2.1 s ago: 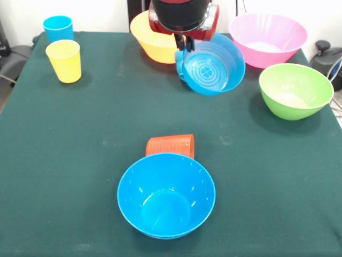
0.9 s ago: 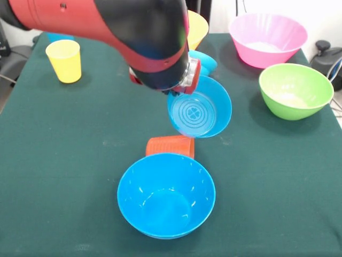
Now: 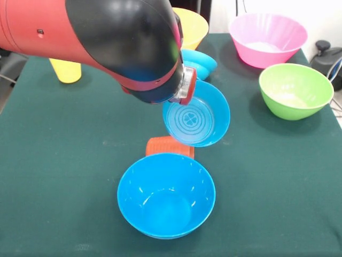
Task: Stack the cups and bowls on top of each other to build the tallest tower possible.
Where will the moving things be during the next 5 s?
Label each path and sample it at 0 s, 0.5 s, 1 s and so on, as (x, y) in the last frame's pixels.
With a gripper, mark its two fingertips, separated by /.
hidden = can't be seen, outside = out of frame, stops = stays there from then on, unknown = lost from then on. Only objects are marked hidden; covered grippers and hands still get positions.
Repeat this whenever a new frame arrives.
translucent blue bowl: (197, 114) (200, 110) (206, 110) (207, 113) (206, 118) (200, 123) (187, 138) (179, 159) (167, 177) (172, 194) (176, 194)
gripper: (169, 100)/(169, 100) (171, 96)/(171, 96) (178, 96)/(178, 96) (178, 100)/(178, 100) (177, 104)/(177, 104) (172, 111)/(172, 111) (155, 125)/(155, 125) (152, 142)/(152, 142) (133, 154)/(133, 154) (141, 174)/(141, 174) (147, 178)/(147, 178)

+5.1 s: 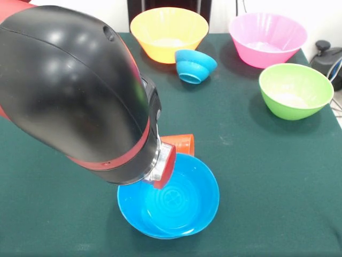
translucent blue bowl: (176, 194) (166, 193) (152, 180) (132, 169) (143, 171) (150, 178) (151, 175) (150, 181) (150, 183) stops
large blue bowl: (166, 196) (166, 196) (166, 196) (154, 192) (155, 189) (149, 192) stops
orange ribbed cup: (171, 152) (171, 152) (171, 152) (171, 152) (171, 146) (172, 132) (170, 115) (168, 107) (168, 106) (170, 112) (171, 120)
gripper: (146, 178)/(146, 178) (137, 175)/(137, 175) (121, 168)/(121, 168) (101, 155)/(101, 155) (122, 149)/(121, 148) (149, 149)/(126, 143) (149, 141)/(126, 135) (146, 138)/(122, 131) (151, 130)/(126, 124) (157, 123)/(132, 117) (179, 84)/(154, 78)

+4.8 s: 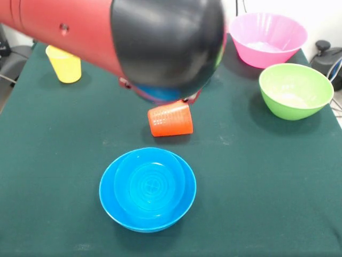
gripper: (172, 91)/(147, 84) (204, 83)/(177, 78) (240, 85)/(213, 80) (251, 83)/(228, 75) (227, 71)/(204, 62) (207, 55)/(185, 45) (199, 42)/(178, 32) (200, 34)/(178, 24) (193, 10)/(171, 0) (187, 6)/outside (188, 9)/(168, 0)

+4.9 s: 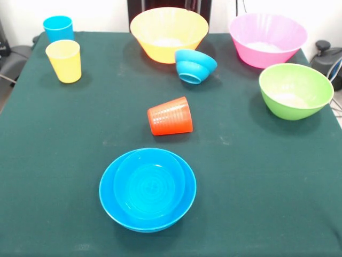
gripper: (188, 8)/outside (196, 6)/outside outside (227, 13)/(207, 5) (222, 23)/(203, 15) (208, 23)/(189, 15) (196, 24)/(178, 16) (191, 21)/(173, 13) (187, 27)/(169, 19) (191, 49)/(173, 42) (201, 58)/(184, 53)

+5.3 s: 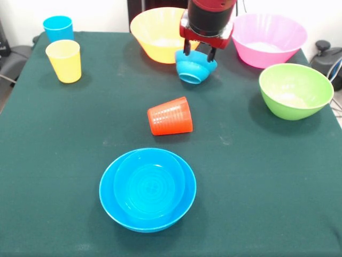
gripper: (209, 61)/(191, 56) (216, 63)/(199, 58) (229, 41)/(212, 37) outside outside outside outside outside outside outside (195, 8)/(182, 5)

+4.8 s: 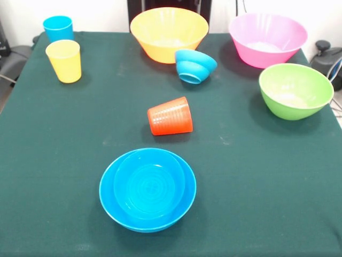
small blue footed bowl: (195, 66) (195, 66) (195, 66) (195, 66) (195, 66) (195, 66) (195, 66) (190, 66) stops
gripper: (196, 5)/(183, 2) (194, 14)/(181, 11) (192, 24)/(179, 22) (190, 34)/(178, 31) (190, 37)/(178, 34) (192, 37)/(180, 35) (193, 39)/(180, 36) (191, 35)/(179, 32) (190, 30)/(177, 27) (192, 27)/(178, 24) (201, 19)/(188, 15)

